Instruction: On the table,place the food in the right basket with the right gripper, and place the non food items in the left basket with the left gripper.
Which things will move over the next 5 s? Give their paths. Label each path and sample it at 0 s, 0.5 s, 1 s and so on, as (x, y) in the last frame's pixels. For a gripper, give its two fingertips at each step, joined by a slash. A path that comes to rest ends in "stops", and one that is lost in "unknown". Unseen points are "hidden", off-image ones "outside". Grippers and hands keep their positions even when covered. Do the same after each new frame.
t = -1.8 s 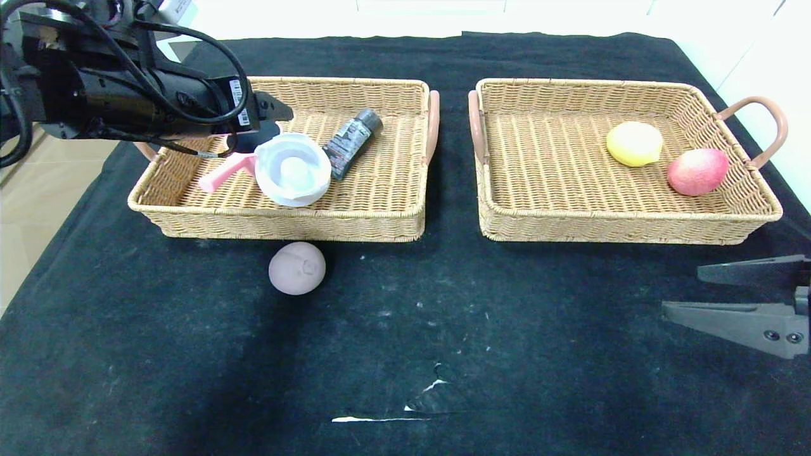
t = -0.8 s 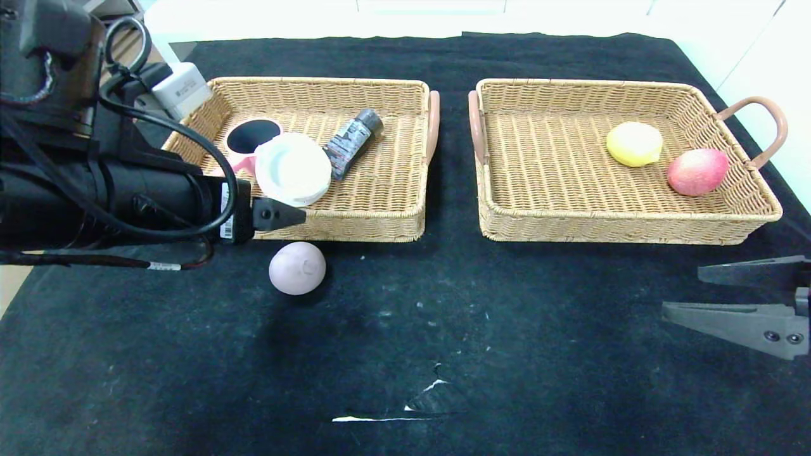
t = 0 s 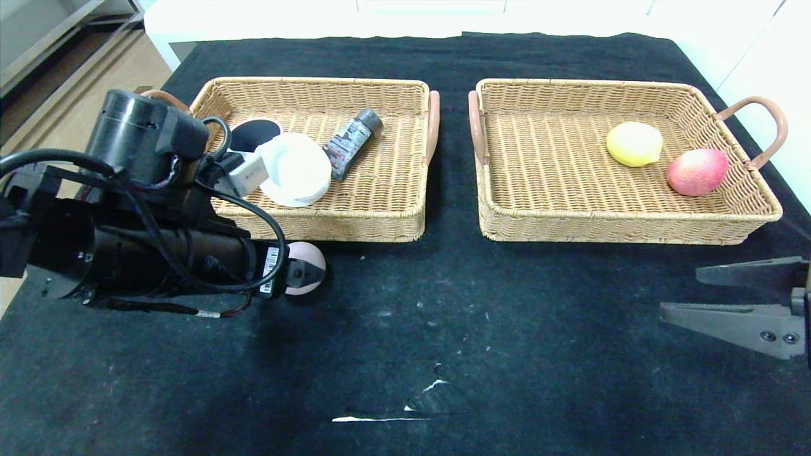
pale purple bun: (297, 269) (297, 269) (297, 269) (297, 268) (297, 266) (297, 264) (323, 262) (363, 260) (420, 269) (478, 286) (506, 299)
robot's left gripper: (248, 262)/(316, 272) (259, 256)/(325, 263) (263, 264)/(328, 271) (274, 267)/(318, 271) (293, 267)/(299, 268) (292, 267)/(298, 268) (300, 261)/(307, 262) (351, 257)/(358, 257) (424, 274)/(432, 274) (483, 291)/(491, 290) (509, 302)/(517, 302)
robot's right gripper: (666, 311)/(700, 276) (667, 311)/(701, 276) (668, 310)/(701, 275) (668, 311)/(701, 276) (667, 311)/(701, 276) (666, 311)/(700, 276) (666, 311)/(700, 276) (669, 308)/(704, 273) (677, 303)/(711, 269) stops

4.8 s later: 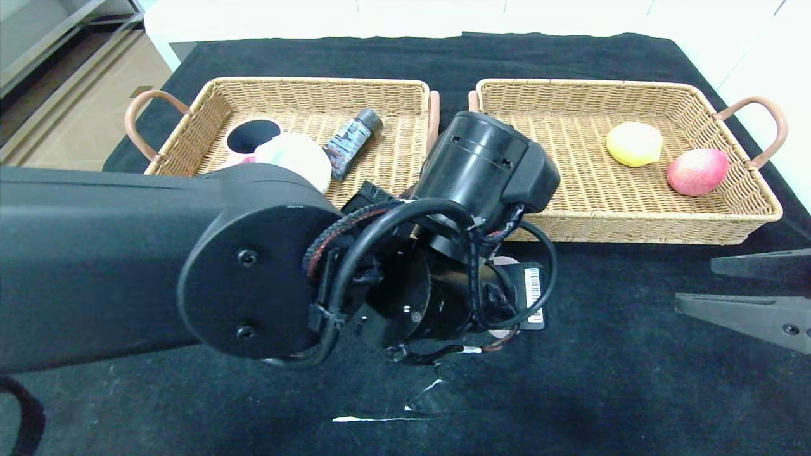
pale purple bun: (504, 296) (508, 304) (511, 312) (512, 319) stops
robot's left gripper: (504, 299)/(512, 299) (508, 305)/(518, 304) (486, 304)/(542, 302) (476, 305)/(551, 302) (452, 271)/(537, 268) (391, 267)/(473, 278) (344, 261)/(406, 296) (312, 262)/(369, 306) (290, 262)/(345, 320) (281, 258)/(336, 320) (282, 258)/(337, 318)
robot's right gripper: (681, 302)/(715, 267) (681, 302)/(715, 267) (681, 302)/(715, 268) (681, 303)/(714, 268) (680, 304)/(714, 269) (676, 308)/(709, 273) (666, 314)/(700, 279) (661, 316)/(696, 281) (662, 312)/(697, 278) (631, 320)/(674, 280) (562, 328)/(616, 282)

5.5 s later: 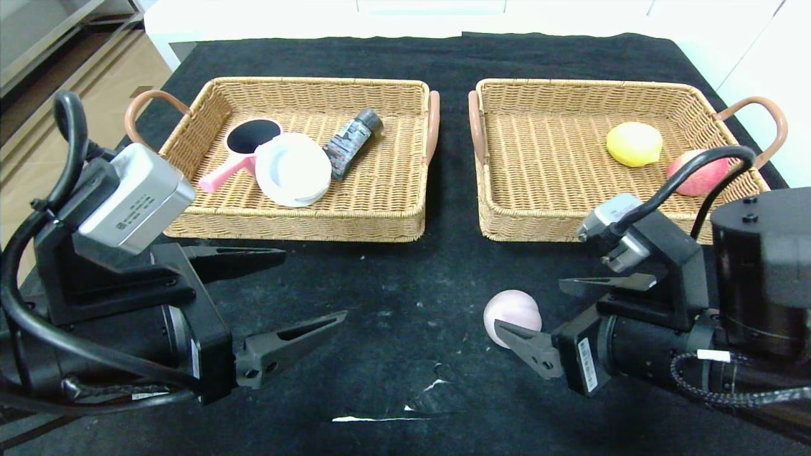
pale purple bun: (512, 319) (512, 319) (512, 319) (513, 318) (514, 317) (511, 309) (511, 307) (517, 298) (530, 256) (552, 194) (588, 149)
robot's right gripper: (502, 327)/(565, 287) (484, 330)/(549, 295) (482, 330)/(545, 297) (481, 322)/(544, 292) (493, 320)/(531, 301) (509, 311)/(515, 308) (510, 311)/(515, 308) (512, 298)/(518, 295) (521, 256)/(528, 253) (542, 188)/(548, 187) (582, 140)/(588, 139)

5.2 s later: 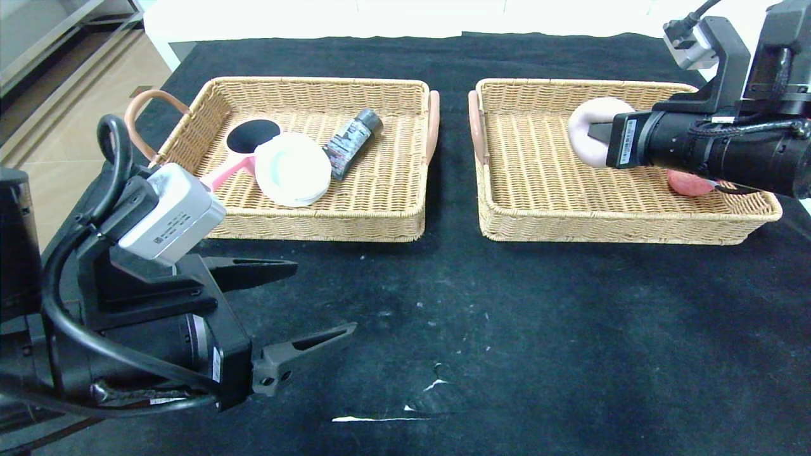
pale purple bun: (602, 132) (603, 133) (603, 134) (590, 144) (575, 156) stops
robot's left gripper: (293, 269)/(347, 329) (294, 269)/(347, 329) (294, 269)/(347, 329) (294, 269)/(347, 329) (290, 264)/(345, 323) (267, 246)/(325, 308) (164, 253)/(226, 323) outside/(2, 424) outside stops
robot's right gripper: (594, 132)/(599, 131) (597, 126)/(602, 126) (583, 131)/(613, 128) (573, 135)/(619, 131) (579, 136)/(634, 131) (628, 161)/(692, 152) (750, 245)/outside outside outside stops

